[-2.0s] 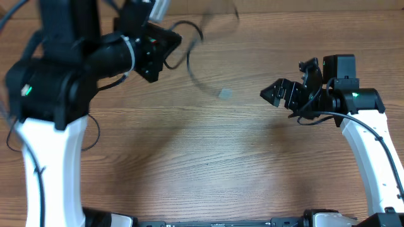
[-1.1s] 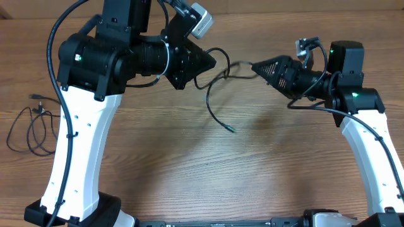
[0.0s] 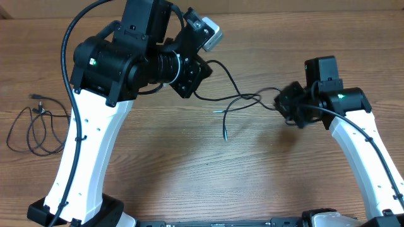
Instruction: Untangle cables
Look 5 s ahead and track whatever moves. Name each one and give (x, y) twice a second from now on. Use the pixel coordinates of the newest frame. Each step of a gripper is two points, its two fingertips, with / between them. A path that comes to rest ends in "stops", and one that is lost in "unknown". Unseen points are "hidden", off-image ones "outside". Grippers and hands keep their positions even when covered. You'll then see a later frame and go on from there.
black cable with silver plugs: (235, 98) (219, 81) (202, 64) (170, 57) (184, 80) (129, 78) (91, 94) (60, 116) (47, 125) (43, 127) (41, 129)
robot's left gripper: (209, 72)/(209, 72) (182, 59)/(183, 59) (144, 41)/(144, 41) (176, 47)/(176, 47) (185, 49)/(185, 49) (102, 38)/(102, 38) outside outside outside/(4, 52) (74, 35)/(111, 27) (110, 56)/(147, 60)
robot's right gripper: (279, 108)/(279, 108) (305, 114)/(309, 118) (308, 114)/(313, 119) (288, 96)/(308, 111) (241, 91)/(261, 92) (251, 104)/(275, 106) (254, 104)/(278, 107) (254, 104)/(278, 107) (253, 104)/(279, 107) (253, 102)/(279, 104) (269, 84)/(300, 87)

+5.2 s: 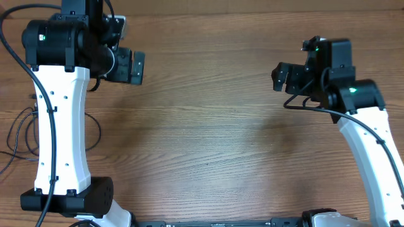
robot's left gripper: (104, 72)/(142, 75) (102, 89)/(140, 89) (86, 103)/(129, 103) (85, 144)/(128, 143) (86, 152)/(129, 152) stops
robot's right gripper: (276, 77)/(309, 80) (291, 104)/(328, 107) (301, 126)/(340, 130) (303, 134)/(342, 137) (303, 134)/(342, 137) (304, 135)/(343, 138) (308, 135)/(346, 137) (303, 132)/(339, 132) (299, 121)/(334, 119) (293, 126)/(325, 127) (291, 127)/(323, 127)

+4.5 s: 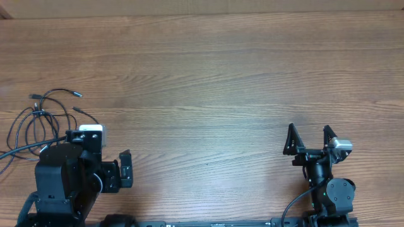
robot's left gripper: (87, 153)/(129, 153) (87, 153)/(129, 153) (87, 153)/(129, 153) (87, 153)/(129, 153) (87, 153)/(129, 153) (87, 153)/(129, 153) (87, 153)/(129, 153) (83, 156)/(125, 153) (100, 140)/(137, 139) (106, 134)/(142, 136) (106, 126)/(142, 128)
robot's right gripper: (293, 126)/(325, 127) (291, 127)/(323, 127) (286, 129)/(319, 125) (282, 131)/(317, 124) (286, 130)/(320, 125) stops

